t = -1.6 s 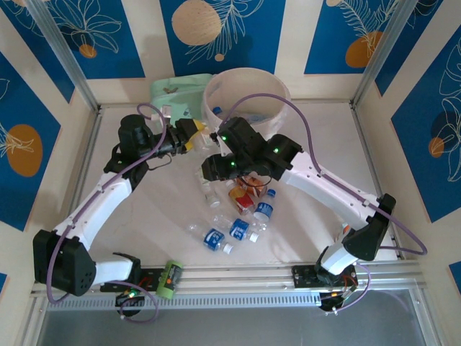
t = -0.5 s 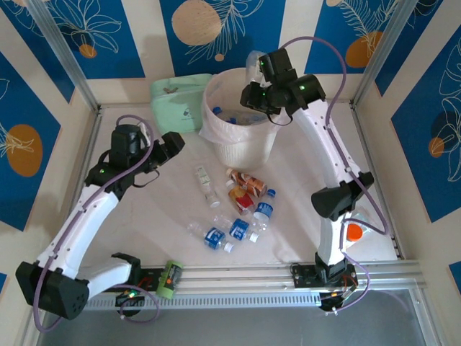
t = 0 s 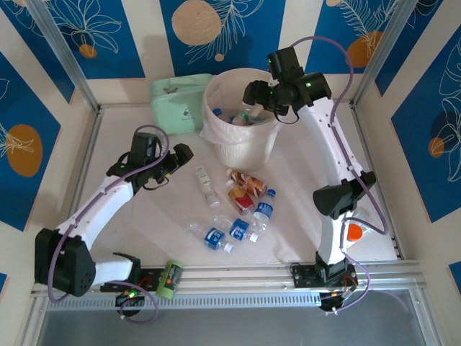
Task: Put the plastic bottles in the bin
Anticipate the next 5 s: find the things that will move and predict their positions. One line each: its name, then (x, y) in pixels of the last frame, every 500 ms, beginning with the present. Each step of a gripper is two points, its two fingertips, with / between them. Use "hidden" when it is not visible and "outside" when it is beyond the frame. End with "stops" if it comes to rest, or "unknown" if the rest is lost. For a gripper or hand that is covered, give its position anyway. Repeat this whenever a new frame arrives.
clear bottle with white label: (207, 185) (207, 185) (207, 185) (206, 185) (204, 180) (200, 168) (202, 138) (212, 89) (223, 79) (227, 97) (234, 108)
robot's left gripper: (172, 170)/(190, 155) (187, 178)/(204, 166) (193, 182)/(209, 172) (195, 178)/(207, 171) (192, 170)/(201, 162) (186, 156)/(193, 148) (183, 128)/(188, 121) (202, 75)/(206, 66) (212, 70)/(219, 62) (214, 83)/(228, 71) (183, 91)/(203, 80)
robot's right gripper: (250, 99)/(270, 105) (225, 140)/(246, 140) (220, 165)/(240, 165) (218, 164)/(237, 165) (221, 163)/(240, 165) (222, 163)/(240, 164) (225, 157)/(244, 158) (236, 172)/(254, 174) (236, 181)/(253, 182) (234, 182)/(253, 184) (222, 192)/(243, 191)

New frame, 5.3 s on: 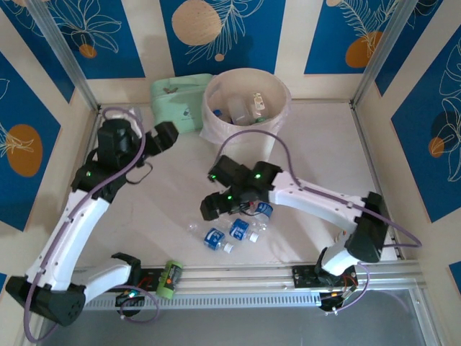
blue-label bottle with white cap: (210, 237) (210, 237) (211, 237) (212, 234) (212, 217) (216, 175) (228, 154) (240, 132) (248, 116) (242, 118) (237, 120)
robot's left gripper: (153, 138)/(173, 127) (144, 181)/(163, 165) (132, 188)/(151, 169) (132, 192)/(151, 172) (139, 184)/(156, 165) (158, 153)/(170, 139) (185, 163)/(198, 152) (188, 175)/(202, 163) (192, 189)/(207, 176) (198, 200)/(212, 187) (204, 207)/(218, 194)
robot's right gripper: (208, 214)/(228, 208) (199, 233)/(215, 222) (193, 234)/(208, 221) (196, 230)/(208, 218) (194, 215)/(205, 205) (209, 148)/(224, 147) (253, 79)/(264, 89) (265, 71)/(274, 84) (264, 71)/(276, 89) (249, 127)/(269, 133) (241, 210)/(261, 207)

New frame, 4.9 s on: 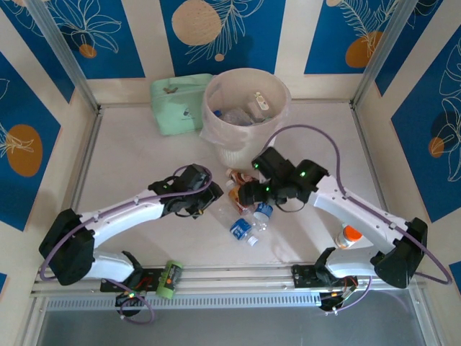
blue-label bottle with white cap: (238, 226) (238, 226) (233, 226) (232, 219) (231, 184) (256, 125) (268, 79) (254, 108) (261, 110) stops
Pepsi bottle with blue cap: (264, 210) (264, 210) (264, 210) (272, 211) stops
robot's left gripper: (205, 208)/(219, 195) (186, 199)/(199, 184) (172, 202)/(184, 187) (174, 206)/(187, 191) (192, 175)/(204, 162) (201, 166)/(212, 155) (198, 172)/(210, 160) (197, 172)/(209, 161) (195, 173)/(208, 162) (196, 171)/(208, 160) (198, 169)/(209, 159)
robot's right gripper: (245, 198)/(265, 196) (234, 232)/(252, 225) (231, 234)/(249, 225) (231, 232)/(246, 225) (218, 197)/(234, 193) (242, 135)/(257, 139) (257, 83)/(274, 93) (272, 100)/(292, 111) (279, 185)/(298, 194) (270, 198)/(288, 208) (269, 204)/(286, 213)

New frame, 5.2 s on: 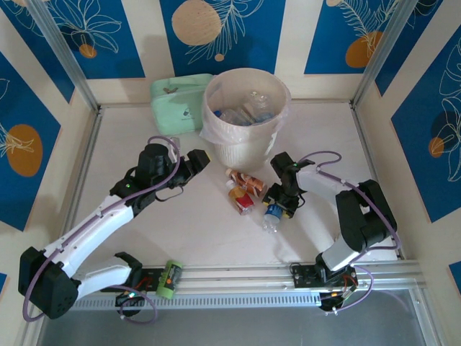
Pepsi bottle with blue cap: (274, 212) (278, 206) (279, 180) (269, 162) (258, 148) (255, 147) (252, 144) (246, 136) (229, 88) (229, 76) (234, 92)
robot's left gripper: (198, 169)/(210, 158) (198, 169)/(210, 159) (205, 161)/(216, 151) (237, 156)/(248, 158) (249, 156)/(260, 163) (249, 157)/(259, 165) (252, 160)/(262, 167) (244, 152)/(256, 158) (219, 82)/(234, 81) (231, 85)/(247, 82) (227, 89)/(247, 84)
robot's right gripper: (270, 205)/(284, 213) (274, 199)/(286, 206) (277, 173)/(288, 181) (263, 141)/(273, 150) (253, 138)/(263, 147) (251, 137)/(260, 146) (249, 134)/(258, 144) (264, 121)/(280, 141) (283, 150)/(300, 171) (285, 163)/(301, 183) (278, 172)/(297, 190)

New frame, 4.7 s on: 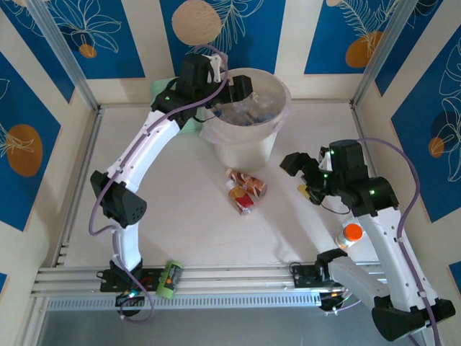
Pepsi bottle with blue cap: (232, 88) (236, 95) (238, 99) (238, 99) (238, 99) (238, 98) (239, 96) stops
bottle with red and gold label: (241, 198) (241, 198) (241, 198) (241, 198) (241, 198) (241, 198) (239, 198) (236, 199) (220, 175) (231, 148) (223, 147)
robot's left gripper: (231, 90)/(251, 86) (204, 101)/(224, 97) (174, 164)/(191, 156) (176, 171)/(191, 162) (177, 172)/(191, 162) (177, 172)/(190, 162) (176, 175)/(189, 164) (175, 175)/(188, 163) (184, 160)/(195, 149) (211, 135)/(211, 129) (225, 138)/(223, 133)
robot's right gripper: (283, 167)/(299, 186) (273, 179)/(292, 194) (247, 199)/(268, 204) (235, 201)/(256, 200) (227, 206)/(248, 199) (225, 208)/(245, 199) (233, 207)/(252, 201) (234, 210)/(247, 205) (218, 191)/(233, 186) (224, 160)/(237, 159) (215, 163)/(227, 161)

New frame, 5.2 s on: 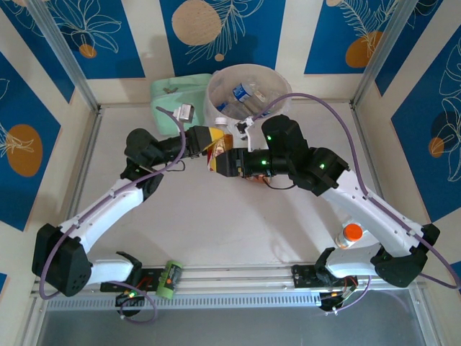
bottle with red and gold label: (220, 146) (222, 143) (218, 66) (224, 76) (223, 91) (223, 93) stops
robot's left gripper: (226, 137)/(223, 134) (225, 132)/(224, 129) (212, 56)/(220, 53) (220, 67)/(232, 67) (217, 66)/(238, 69) (217, 71)/(234, 71) (179, 134)/(194, 130) (184, 173)/(195, 165) stops
robot's right gripper: (214, 163)/(226, 162) (214, 160)/(234, 159) (261, 154)/(281, 159) (272, 167)/(292, 175) (274, 167)/(292, 176) (276, 171)/(294, 184) (280, 181)/(289, 196) (268, 175)/(277, 196) (265, 171)/(270, 192) stops

